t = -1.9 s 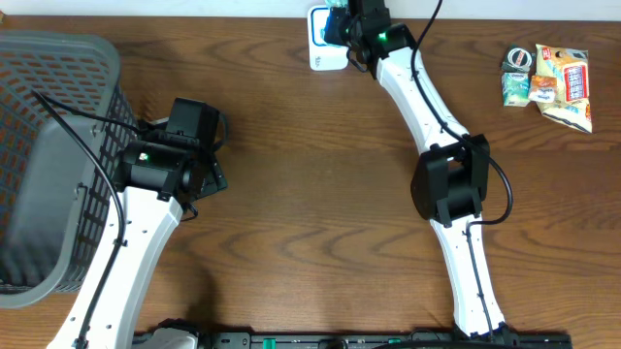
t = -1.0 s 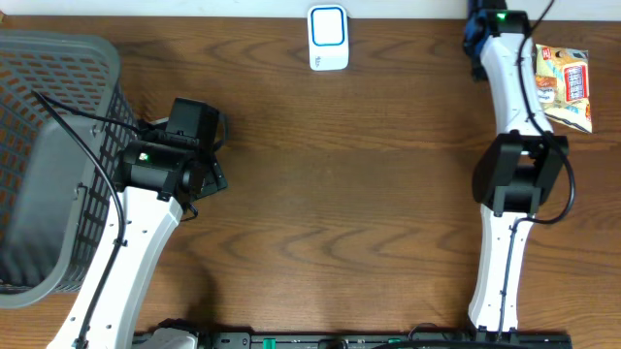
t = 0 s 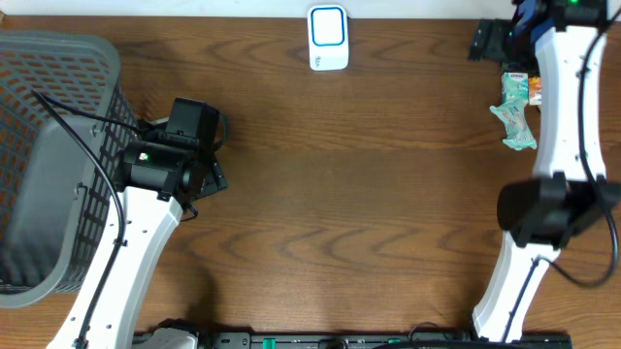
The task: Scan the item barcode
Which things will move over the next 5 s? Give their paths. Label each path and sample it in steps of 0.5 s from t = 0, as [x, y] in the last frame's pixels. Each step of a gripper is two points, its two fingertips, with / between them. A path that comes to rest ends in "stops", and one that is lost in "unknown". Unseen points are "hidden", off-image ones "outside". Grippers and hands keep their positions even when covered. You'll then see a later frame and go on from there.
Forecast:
robot's right gripper: [475, 52]/[527, 65] [434, 64]/[492, 68] [448, 82]/[511, 83] [459, 143]/[523, 140] [442, 216]/[497, 216] [432, 226]/[481, 233] [436, 214]/[487, 219] [443, 209]/[494, 209] [453, 197]/[507, 193] [443, 199]/[495, 194] [441, 201]/[494, 193]

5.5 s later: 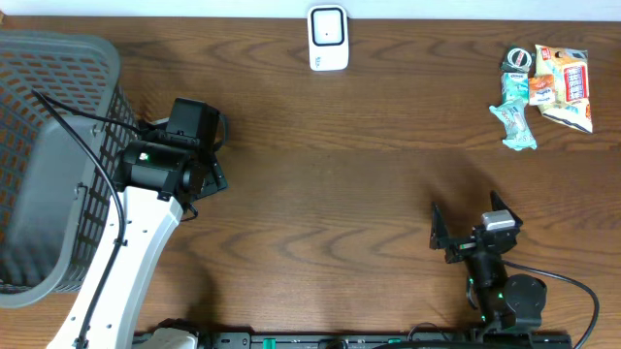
robot's left gripper: [149, 195]/[202, 177] [150, 195]/[202, 177] [149, 195]/[202, 177] [149, 195]/[202, 177] [149, 195]/[202, 177] [149, 195]/[202, 177] [150, 195]/[202, 177] [168, 196]/[221, 185] [204, 196]/[252, 202] [205, 209]/[251, 218] [204, 208]/[250, 218]

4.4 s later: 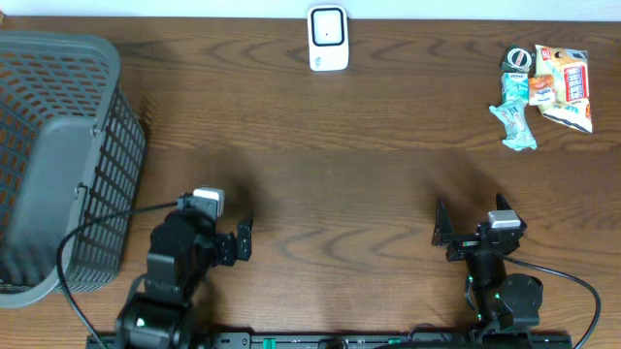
robot's left gripper: [205, 206]/[252, 215] [204, 211]/[250, 221] [194, 197]/[242, 206] [173, 198]/[223, 200] [171, 198]/[221, 199] [170, 199]/[220, 199] [166, 199]/[216, 198] [164, 199]/[214, 198] stops

